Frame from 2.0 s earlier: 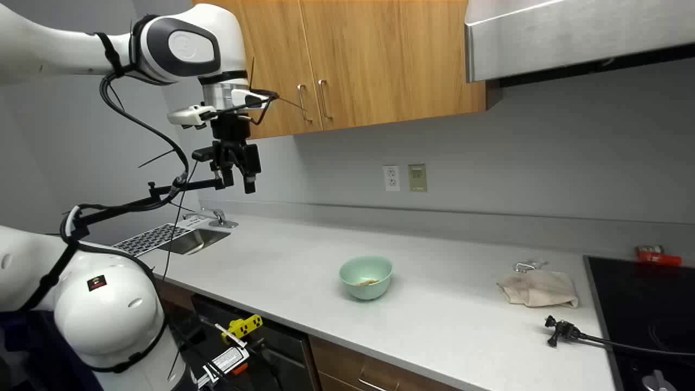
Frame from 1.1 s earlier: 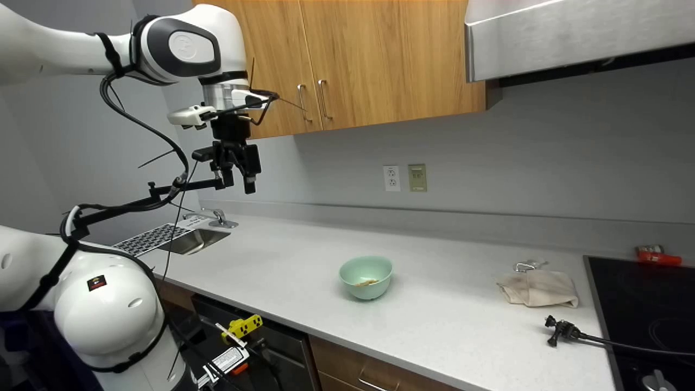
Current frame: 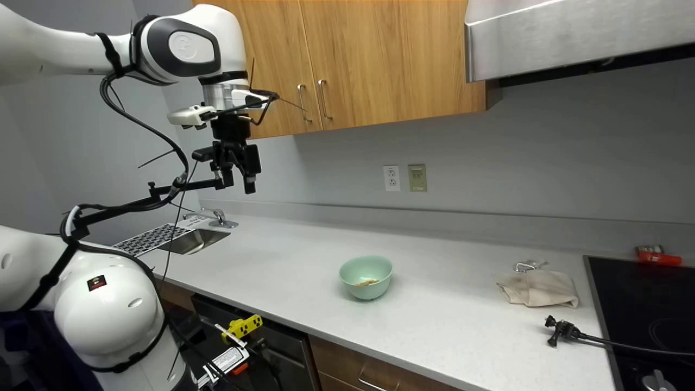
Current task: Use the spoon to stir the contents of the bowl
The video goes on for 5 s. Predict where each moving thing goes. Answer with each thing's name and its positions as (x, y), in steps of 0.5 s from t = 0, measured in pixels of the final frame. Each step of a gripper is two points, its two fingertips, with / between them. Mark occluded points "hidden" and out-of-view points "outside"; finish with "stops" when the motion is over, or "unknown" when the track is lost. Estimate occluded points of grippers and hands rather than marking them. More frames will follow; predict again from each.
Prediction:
gripper: (251, 193)/(231, 187) (251, 193)/(231, 187) (259, 196)/(239, 190) (296, 202)/(276, 198) (325, 208)/(302, 206) (329, 212)/(304, 210) (346, 218)/(315, 217) (352, 221)/(321, 220) (369, 230)/(337, 233) (371, 238)/(339, 241) (370, 251)/(338, 254)

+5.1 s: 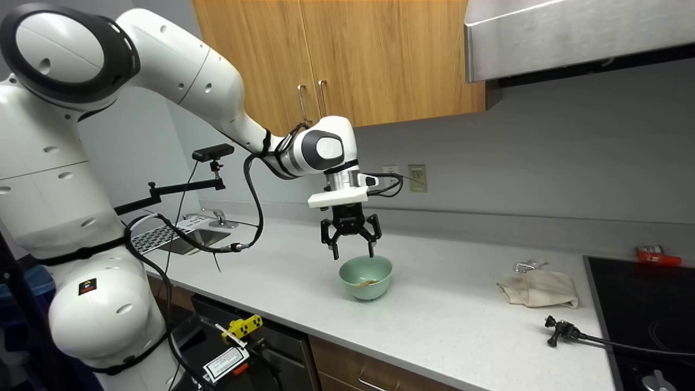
wooden spoon: (366, 283) (366, 283) (366, 283) (365, 283) (364, 278) (362, 267) (366, 263) (369, 267) (372, 261) (374, 255) (369, 256)
gripper: (371, 256)/(339, 258) (374, 274)/(340, 277) (373, 287)/(340, 289) (367, 291)/(352, 292) (364, 291)/(358, 292) (366, 267)/(360, 269) (372, 259)/(366, 262) (376, 260)/(370, 263) (376, 253)/(371, 256) (380, 239)/(374, 242) (372, 246)/(366, 249)

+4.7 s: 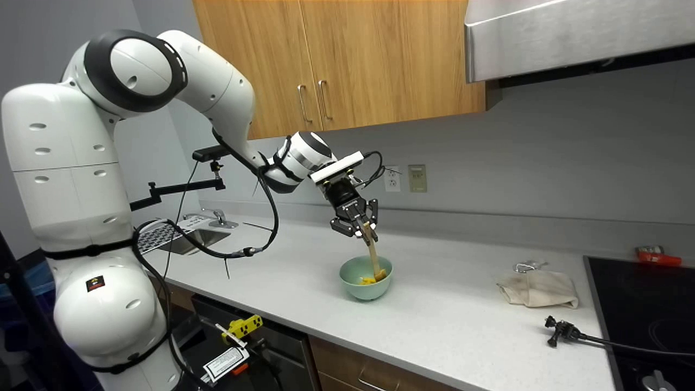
wooden spoon: (374, 253) (366, 257) (360, 261) (364, 262) (368, 263) (369, 263) (365, 262) (360, 255) (363, 256) (369, 261) (374, 260)
yellow food pieces: (371, 279) (371, 280) (370, 281) (369, 280) (369, 280) (367, 277) (362, 270) stops
gripper: (377, 238)/(371, 241) (367, 253)/(361, 255) (364, 250)/(358, 252) (373, 235)/(367, 238) (380, 242)/(375, 245) (376, 257)/(370, 259) (374, 257)/(369, 259) (367, 250)/(363, 253) (371, 251)/(366, 254) (378, 257)/(373, 260) (386, 252)/(381, 255)

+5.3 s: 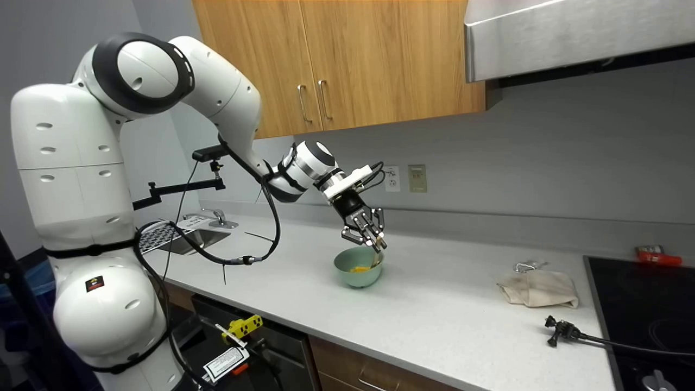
wooden spoon: (376, 258) (368, 260) (362, 257) (360, 249) (361, 246) (366, 247) (366, 260) stops
gripper: (385, 247)/(381, 250) (378, 250)/(373, 254) (374, 248)/(370, 251) (371, 239)/(367, 242) (372, 237)/(367, 240) (376, 239)/(371, 243) (377, 251)/(373, 254) (377, 250)/(373, 254) (379, 246)/(374, 249) (382, 247)/(378, 251) (379, 257)/(374, 260)

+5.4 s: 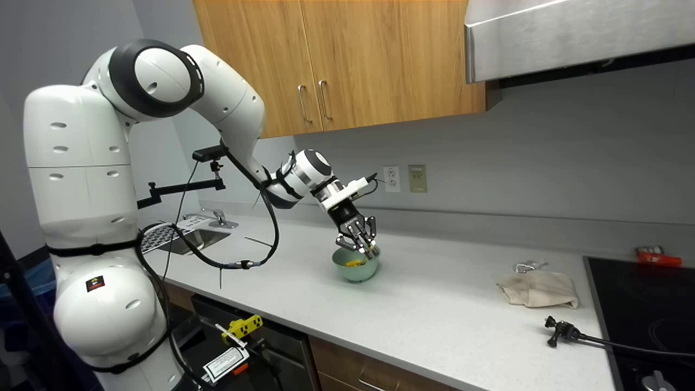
wooden spoon: (364, 260) (363, 259) (361, 244) (363, 251) (361, 260) stops
gripper: (377, 254)/(372, 257) (373, 253)/(369, 256) (372, 240)/(367, 243) (374, 245)/(370, 248) (372, 256)/(367, 259) (371, 254)/(367, 257) (373, 249)/(363, 256) (375, 237)/(352, 253) (367, 225)/(342, 242) (357, 216)/(330, 233) (349, 210)/(323, 227)

